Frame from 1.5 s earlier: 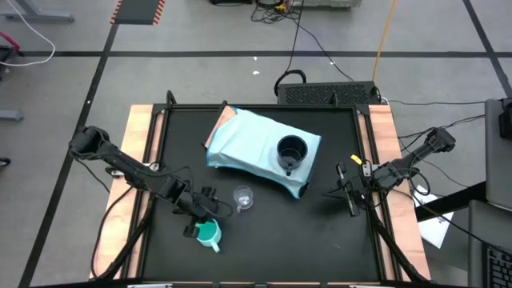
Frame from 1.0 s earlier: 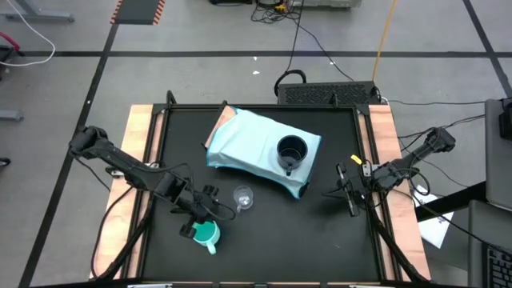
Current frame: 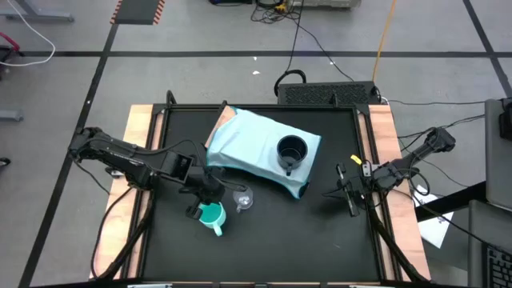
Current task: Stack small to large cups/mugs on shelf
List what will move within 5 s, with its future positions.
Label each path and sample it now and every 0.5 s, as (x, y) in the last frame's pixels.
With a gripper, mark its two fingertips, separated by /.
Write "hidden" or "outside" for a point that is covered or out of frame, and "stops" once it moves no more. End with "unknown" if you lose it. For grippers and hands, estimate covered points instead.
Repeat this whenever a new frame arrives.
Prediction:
teal mug: (212, 216) (220, 205) (228, 194) (233, 187) (235, 180) (238, 164) (240, 151) (248, 143) (253, 137) (256, 135) (253, 141)
left gripper: (209, 210)/(213, 202) (216, 199)/(220, 191) (224, 188)/(228, 180) (229, 180)/(233, 173) (230, 174)/(235, 167) (233, 158)/(237, 151) (236, 146)/(239, 138) (242, 138)/(246, 130) (248, 133)/(251, 125) (251, 130)/(254, 123) (249, 136)/(252, 129)

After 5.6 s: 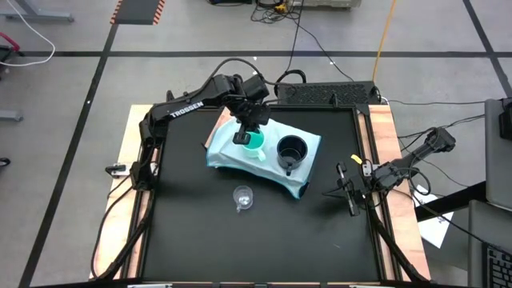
left gripper: (250, 138)/(254, 131) (250, 138)/(254, 131) (251, 139)/(254, 132) (251, 139)/(254, 132) (252, 141)/(256, 133) (252, 144)/(259, 133) (247, 140)/(256, 129) (228, 134)/(239, 128) (213, 140)/(225, 135) (196, 136)/(207, 133) (190, 143)/(196, 141)

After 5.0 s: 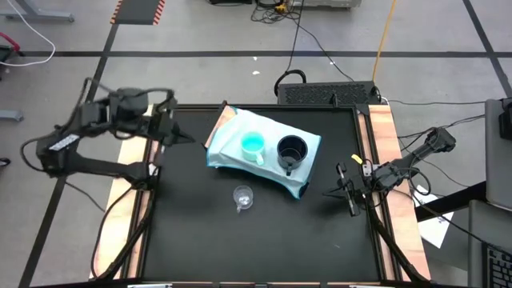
left gripper: (190, 143)/(196, 141) (197, 174)/(200, 171) (203, 183)/(206, 181) (202, 186)/(204, 184) (204, 188)/(207, 186) (208, 190)/(211, 187) (213, 192)/(215, 189) (223, 197)/(226, 193) (235, 203)/(238, 197) (237, 204)/(241, 196) (238, 205)/(243, 194)

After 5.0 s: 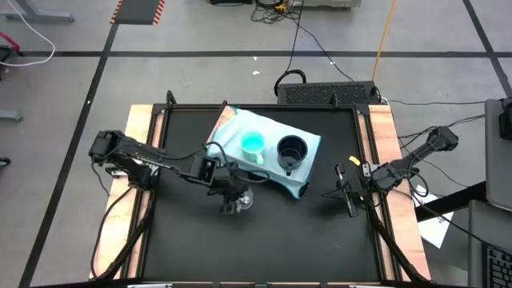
small clear cup: (243, 198) (243, 198) (237, 191) stops
left gripper: (238, 205)/(243, 194) (236, 201)/(240, 191) (236, 198)/(239, 189) (236, 198)/(239, 189) (235, 195)/(239, 185) (235, 194)/(238, 184) (235, 193)/(238, 184) (234, 192)/(238, 183) (235, 194)/(238, 185) stops

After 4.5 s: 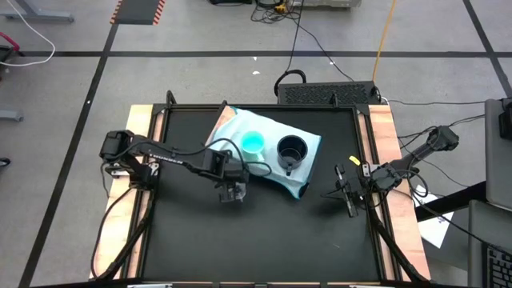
small clear cup: (237, 190) (237, 191) (237, 191) (238, 192) (237, 192) hidden hidden hidden (230, 184) (223, 177) (220, 165)
left gripper: (235, 195)/(238, 186) (232, 197)/(236, 187) (230, 198)/(234, 189) (231, 198)/(235, 189) (230, 198)/(235, 190) (231, 196)/(235, 189) (231, 195)/(234, 189) (229, 193)/(232, 187) (224, 187)/(227, 182) (218, 179)/(221, 174) (214, 167)/(217, 162)

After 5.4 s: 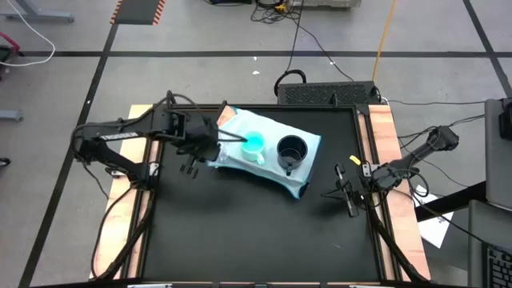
small clear cup: (219, 155) (221, 151) (222, 147) (223, 144) (224, 143) (225, 142) stops
left gripper: (214, 158)/(217, 153) (215, 153)/(219, 148) (216, 148)/(220, 144) (218, 145)/(222, 140) (219, 144)/(223, 139) (219, 142)/(223, 138) (220, 142)/(224, 137) (220, 142)/(226, 136) (219, 142)/(229, 133) (218, 143)/(227, 133) (211, 144)/(220, 137)

